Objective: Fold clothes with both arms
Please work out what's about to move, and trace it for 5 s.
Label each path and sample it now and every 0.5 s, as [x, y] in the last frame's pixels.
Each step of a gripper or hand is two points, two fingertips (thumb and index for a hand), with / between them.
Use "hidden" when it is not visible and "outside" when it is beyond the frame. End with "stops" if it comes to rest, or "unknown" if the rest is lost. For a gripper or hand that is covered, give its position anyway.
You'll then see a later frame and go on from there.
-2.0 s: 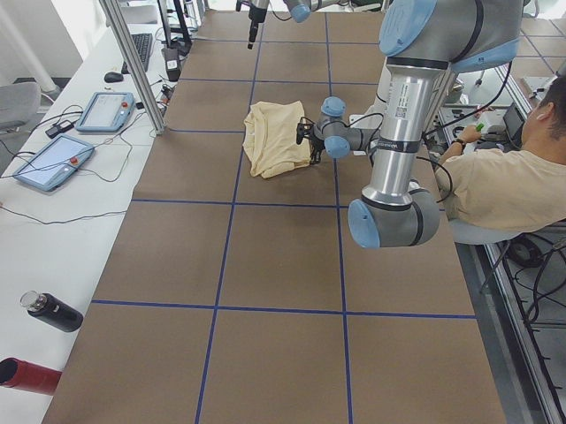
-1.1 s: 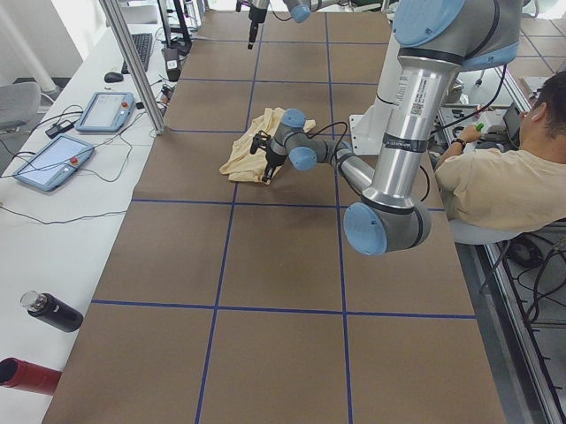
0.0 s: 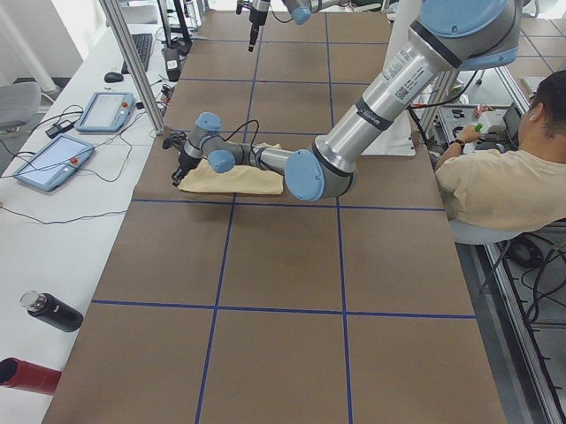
pale yellow garment: [234, 170] [236, 168] [236, 168] [236, 168] [236, 168] [236, 168] [236, 168] [236, 168] [237, 166] [239, 164] [255, 149]
hand on the right: outside outside [524, 109]/[517, 102] [510, 112]/[503, 107] [493, 116]/[486, 114] [476, 120]/[469, 121] stops
robot's left gripper: [176, 185]/[177, 184] [168, 194]/[180, 186] [171, 195]/[187, 185] [173, 198]/[189, 187] stops
robot's right gripper: [251, 52]/[252, 43] [250, 75]/[254, 67] [248, 115]/[256, 107] [256, 137]/[262, 130] [261, 143]/[265, 137] [262, 145]/[266, 139] [263, 146]/[266, 140] [263, 144]/[264, 143] [262, 143]/[262, 143] [266, 133]/[266, 133] [281, 113]/[281, 113]

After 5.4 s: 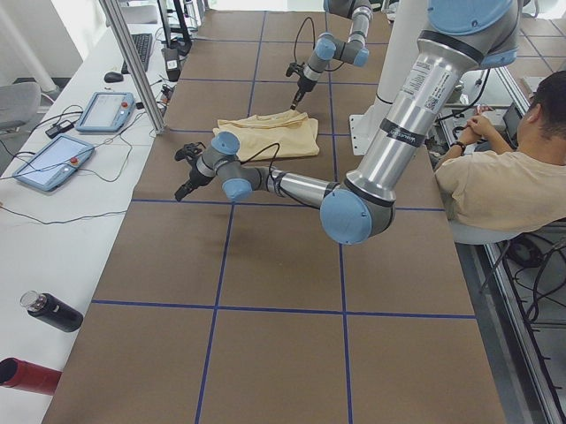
robot's left gripper: [178, 199]/[195, 188] [179, 199]/[195, 188] [181, 199]/[197, 187] [184, 201]/[199, 189] [184, 203]/[199, 190] [184, 202]/[199, 190] [184, 201]/[199, 188] [189, 195]/[204, 182] [229, 171]/[239, 153] [283, 160]/[286, 141] [305, 158]/[304, 142]
robot's right gripper: [294, 109]/[294, 109] [298, 110]/[298, 109] [286, 115]/[287, 107] [285, 127]/[286, 118] [287, 123]/[287, 121] [287, 118]/[287, 118] [290, 107]/[290, 107] [288, 108]/[288, 103] [287, 104]/[288, 94] [292, 94]/[292, 86] [292, 94]/[292, 85]

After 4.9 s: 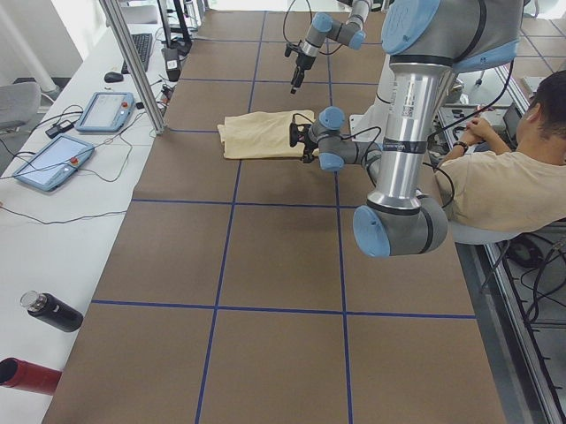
robot's left gripper: [301, 160]/[301, 142] [313, 157]/[312, 142] [317, 158]/[316, 145] [317, 159]/[316, 147] [316, 153]/[316, 151] [315, 151]/[315, 150] stops
robot's right gripper: [292, 94]/[292, 85] [292, 94]/[292, 86] [292, 94]/[292, 86] [292, 94]/[292, 86] [292, 94]/[292, 86] [293, 95]/[295, 88] [304, 107]/[311, 101] [309, 120]/[317, 114] [310, 124]/[318, 118] [311, 125]/[319, 121] [312, 126]/[315, 124]

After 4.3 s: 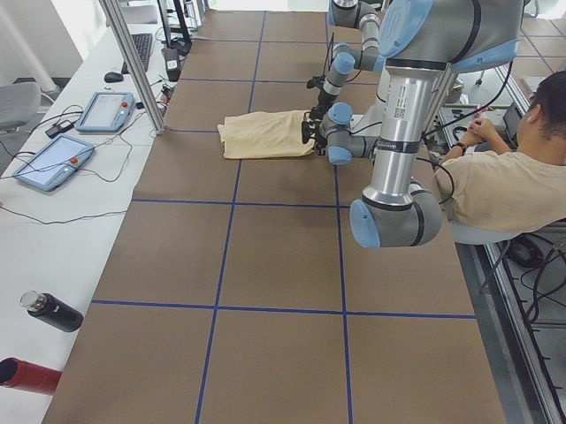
pale yellow garment: [271, 135] [270, 134] [270, 133] [271, 132] [276, 132] [281, 132] [282, 132] [277, 132] [272, 133] stops
hand on the left: [484, 132]/[480, 123] [486, 130]/[482, 120] [488, 127]/[484, 118] [490, 126]/[486, 118] [488, 133]/[488, 124] [487, 139]/[490, 131] [486, 143]/[492, 135] outside outside outside outside
hand on the right: [476, 123]/[469, 125] [480, 120]/[472, 122] [484, 117]/[476, 118] [487, 117]/[479, 117] [489, 122]/[481, 121] [491, 128]/[483, 126] [493, 134]/[485, 130] [494, 138]/[485, 136] [495, 143]/[485, 141] [495, 146]/[485, 145] [495, 148]/[485, 147]
robot's left gripper: [314, 149]/[314, 148] [314, 149]/[314, 148] [314, 147]/[314, 147] [320, 133]/[320, 133] [331, 114]/[331, 113] [319, 115]/[319, 114] [277, 124]/[277, 124] [256, 136]/[256, 135] [245, 146]/[247, 141] [237, 149]/[245, 134] [243, 151]/[252, 136]
robot's right gripper: [311, 125]/[319, 120] [312, 126]/[317, 123] [310, 123]/[311, 122] [313, 107]/[313, 106] [332, 91]/[332, 90] [312, 90]/[312, 90] [280, 95]/[280, 95] [264, 104]/[265, 104] [249, 107]/[251, 105] [241, 101]/[250, 93] [246, 79]/[253, 71]

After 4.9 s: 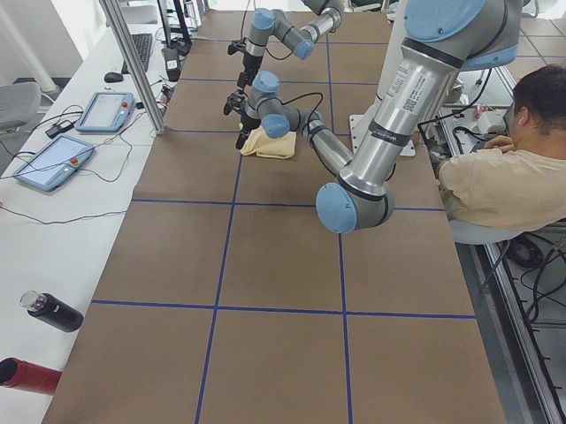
hand on the right: [495, 148]/[485, 147] outside outside outside outside [471, 144]/[468, 137] [472, 145]/[468, 137] [475, 145]/[471, 138] [481, 144]/[478, 138] [488, 144]/[485, 138] [492, 144]/[487, 138]
robot's left gripper: [241, 150]/[249, 134] [240, 165]/[253, 151] [219, 210]/[240, 196] [223, 271]/[243, 249] [244, 296]/[260, 270] [257, 300]/[270, 272] [262, 303]/[273, 273] stops
robot's right gripper: [243, 88]/[251, 79] [257, 47]/[260, 37] [273, 12]/[271, 3] outside [299, 2]/outside [299, 7]/outside stops

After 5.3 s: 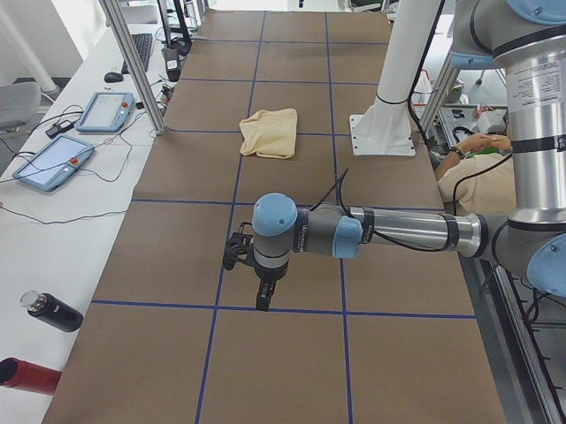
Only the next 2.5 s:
hand on the left: [487, 144]/[493, 137] [485, 144]/[487, 136] [482, 145]/[480, 136] [481, 147]/[480, 139] [479, 150]/[480, 144] [478, 153]/[481, 148]
robot's left gripper: [264, 306]/[274, 275] [265, 306]/[274, 276] [265, 308]/[274, 277] [267, 312]/[275, 281] stops

